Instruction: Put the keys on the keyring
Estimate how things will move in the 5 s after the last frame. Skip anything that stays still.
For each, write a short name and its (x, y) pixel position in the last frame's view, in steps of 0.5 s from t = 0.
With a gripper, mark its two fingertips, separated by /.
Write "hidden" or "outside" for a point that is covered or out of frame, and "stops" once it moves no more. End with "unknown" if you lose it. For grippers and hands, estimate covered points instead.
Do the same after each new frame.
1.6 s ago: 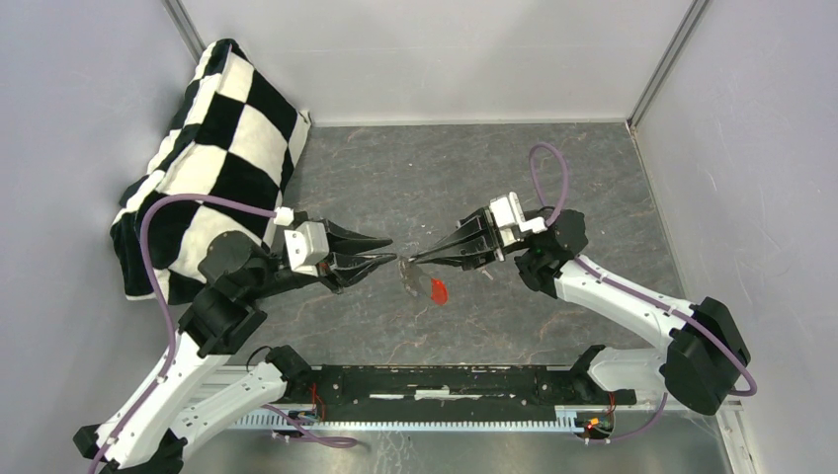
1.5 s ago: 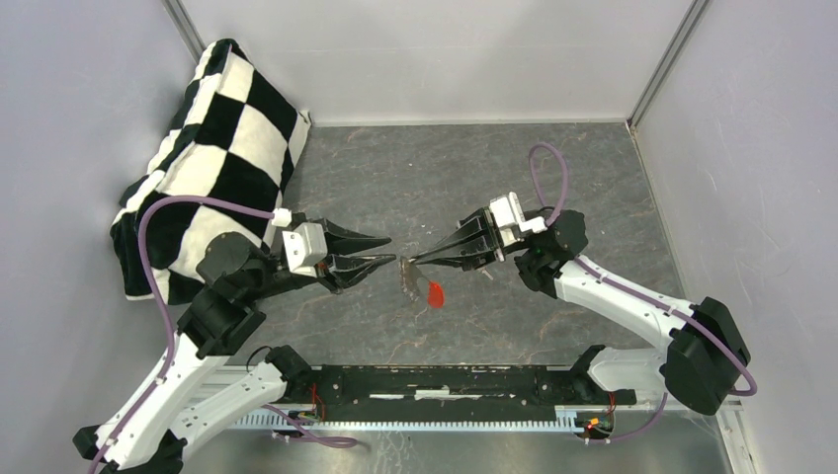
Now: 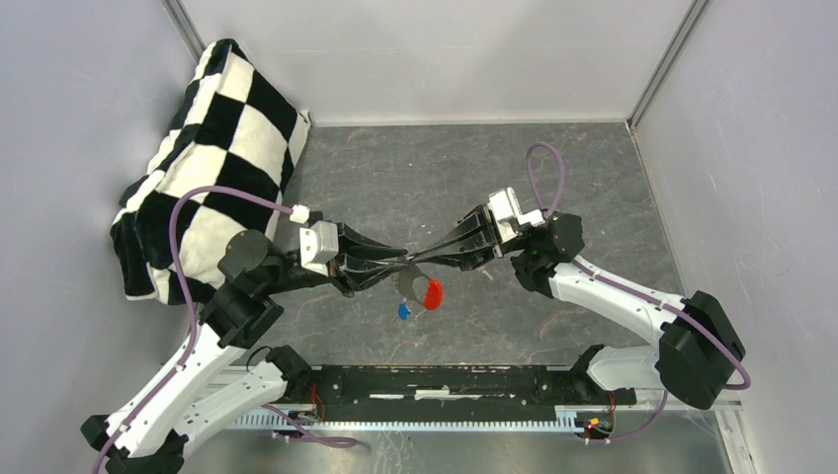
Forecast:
metal keyring with red grip and blue key: (418, 287) (415, 287) (413, 288) (411, 289) (409, 290) (409, 293) (409, 297) (408, 299) stops
robot's left gripper: (409, 252)/(410, 261) (404, 257)/(406, 266) (405, 255)/(406, 257) (405, 255)/(405, 255) (403, 262)/(403, 262) (403, 267)/(403, 267) (403, 269)/(403, 269) (402, 272)/(402, 272) (400, 276)/(400, 276) (400, 277)/(400, 277) (398, 286)/(398, 286)
robot's right gripper: (410, 255)/(410, 255) (408, 252)/(408, 252) (406, 255)/(406, 255) (404, 254)/(404, 254) (404, 261)/(402, 247) (416, 273)/(409, 224) (449, 255)/(467, 226) (475, 267)/(489, 256) (483, 263)/(494, 255) (483, 262)/(484, 261) (478, 261)/(478, 261)

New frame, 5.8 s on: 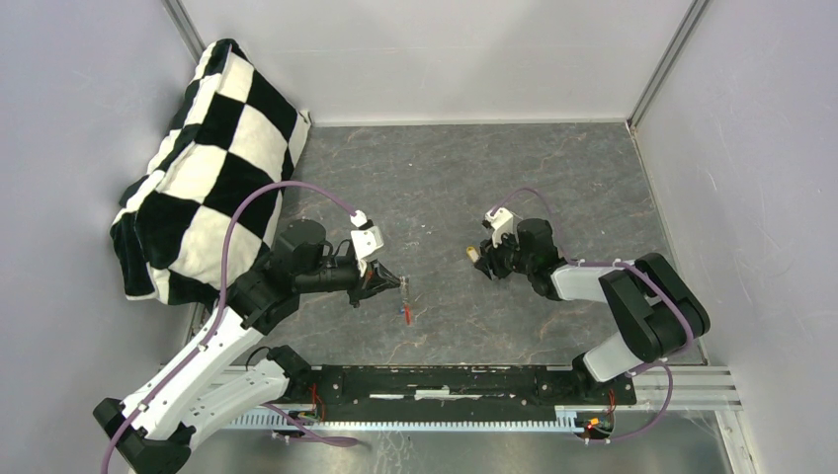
key with yellow tag: (477, 258) (473, 273) (473, 275) (472, 277) (472, 279) (473, 280) (473, 283) (473, 285) hidden hidden hidden
robot's right gripper: (475, 263)/(483, 257) (475, 259)/(475, 259) (475, 259)/(481, 252) (471, 270)/(479, 262) (465, 269)/(465, 269) (468, 250)/(474, 243) (460, 246)/(488, 226) (458, 276)/(486, 256) (458, 277)/(474, 264) (462, 274)/(467, 269) (465, 269)/(465, 269)

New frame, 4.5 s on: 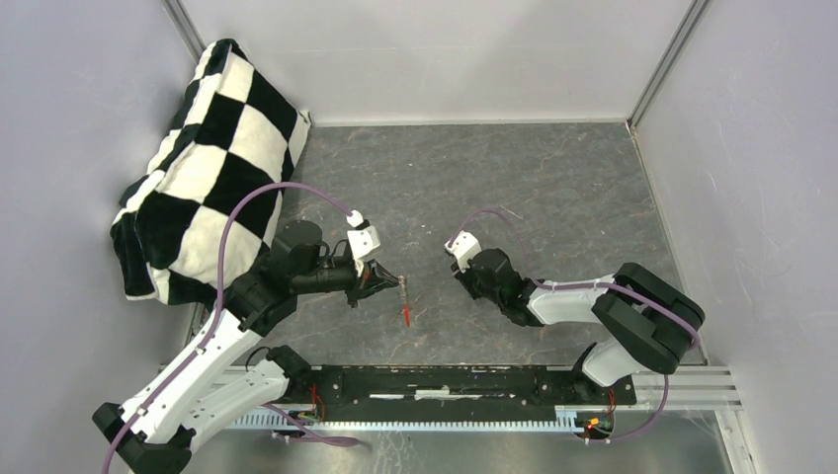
key with yellow tag: hidden hidden hidden hidden hidden (465, 271) (451, 274) (430, 279) (410, 283) (403, 285) (402, 279)
robot's right gripper: (461, 274)/(467, 269) (465, 269)/(465, 269) (457, 265)/(457, 265) (456, 276)/(466, 266) (460, 268)/(462, 265) (461, 262)/(461, 262) (451, 269)/(451, 269) (431, 271)/(431, 271) (410, 273)/(410, 273) (400, 270)/(400, 270) (398, 266)/(398, 266)

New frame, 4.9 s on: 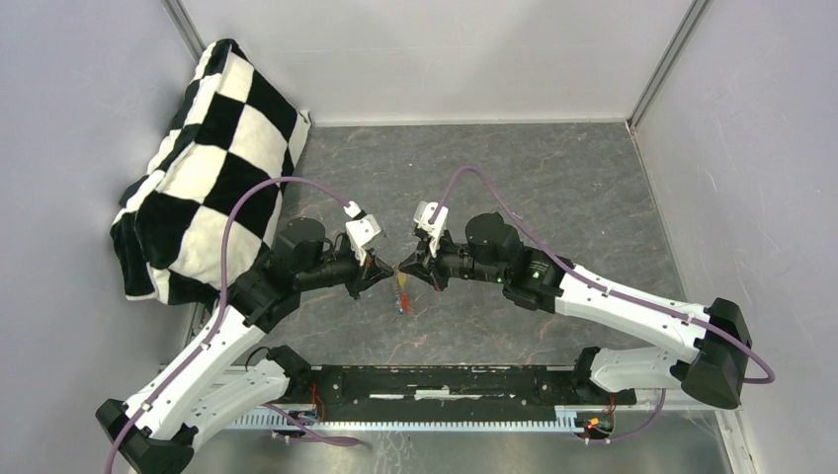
robot's right gripper: (399, 266)/(399, 266) (395, 268)/(395, 268) (396, 262)/(396, 262) (397, 257)/(397, 257) (402, 257)/(402, 257) (406, 257)/(406, 257) (407, 258)/(407, 258) (407, 260)/(408, 257) (416, 264)/(426, 243) (407, 281)/(409, 252) (402, 276)/(402, 276)

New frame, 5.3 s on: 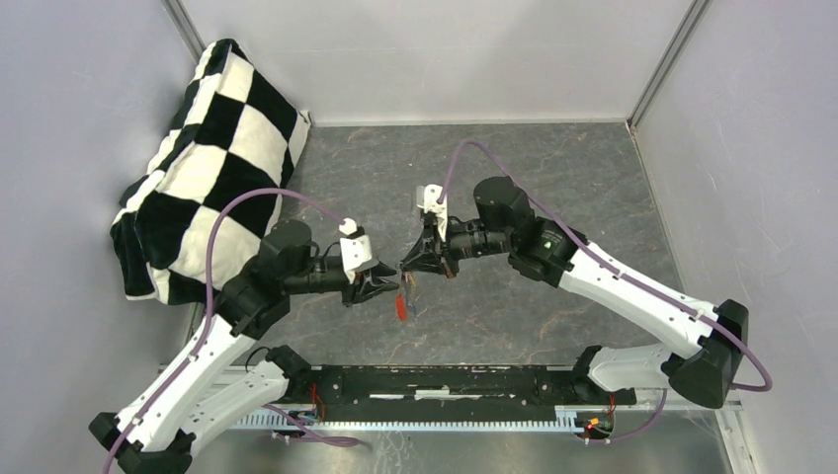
metal keyring with red grip and blue key: (405, 296) (405, 302) (403, 305) (402, 306) (404, 302) (411, 281) stops
key with yellow tag: (410, 282) (414, 285) (409, 289) hidden hidden (414, 263) (414, 263) (415, 264) (415, 266) stops
robot's left gripper: (397, 274)/(399, 285) (393, 271)/(396, 292) (395, 269)/(397, 285) (399, 286)/(399, 286) (400, 280)/(400, 280) (405, 258)/(405, 258) stops
robot's right gripper: (401, 266)/(401, 266) (402, 273)/(402, 273) (398, 280)/(398, 280) (397, 283)/(397, 283) (403, 289)/(403, 263) (418, 271)/(421, 238) (415, 255)/(416, 242) (413, 252)/(413, 252) (414, 255)/(414, 255) (412, 260)/(412, 241) (408, 257)/(407, 239)

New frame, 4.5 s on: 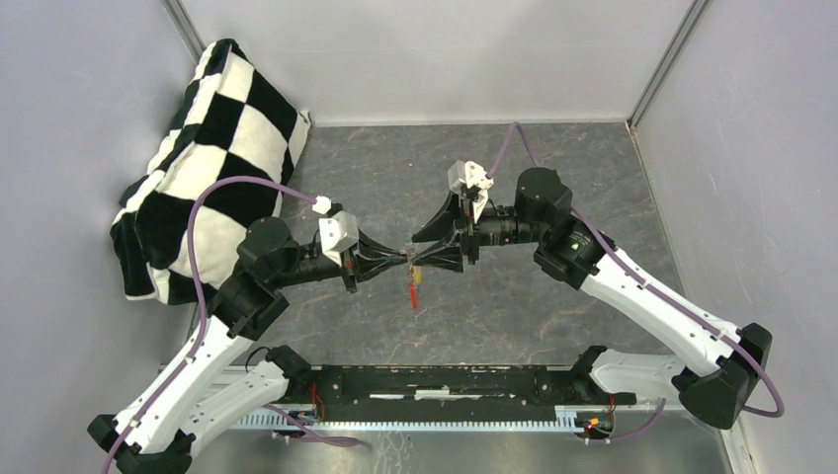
metal keyring with red grip and blue key: (412, 282) (412, 284) (412, 285) (415, 282) (413, 289) (414, 294) (410, 296) (409, 285) (417, 269) stops
key with yellow tag: (418, 272) (417, 271) (416, 270) (420, 267) (419, 272) (417, 279) (416, 282) (416, 268) (419, 250) stops
robot's left gripper: (407, 257)/(407, 257) (408, 260)/(408, 260) (407, 260)/(407, 260) (406, 261)/(407, 271) (403, 266)/(404, 277) (401, 259)/(402, 272) (406, 270)/(406, 272) (404, 267)/(404, 267) (412, 240)/(412, 240) stops
robot's right gripper: (412, 259)/(412, 239) (408, 256)/(407, 239) (406, 254)/(405, 247) (409, 251)/(409, 251) (407, 260)/(407, 260) (407, 267)/(407, 267) (405, 268)/(405, 268) (406, 268)/(410, 237) (424, 254)/(432, 224) (421, 241)/(426, 222) (423, 235)/(423, 235)

